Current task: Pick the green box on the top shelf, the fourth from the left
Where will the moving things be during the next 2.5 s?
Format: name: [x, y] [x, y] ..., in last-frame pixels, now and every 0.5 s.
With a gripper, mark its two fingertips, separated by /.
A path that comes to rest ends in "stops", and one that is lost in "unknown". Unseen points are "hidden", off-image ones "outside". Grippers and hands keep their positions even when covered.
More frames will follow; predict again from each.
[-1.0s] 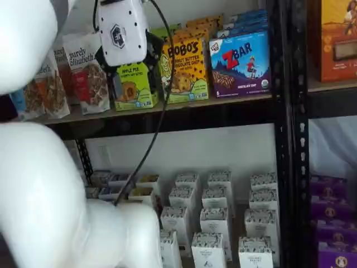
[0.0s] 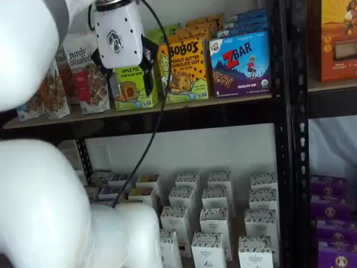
white gripper with black fingers: [112, 102]/[148, 95] [112, 101]/[147, 94] [112, 99]/[146, 93] [115, 95]/[147, 88] [115, 90]/[146, 83] [114, 87]/[144, 80]

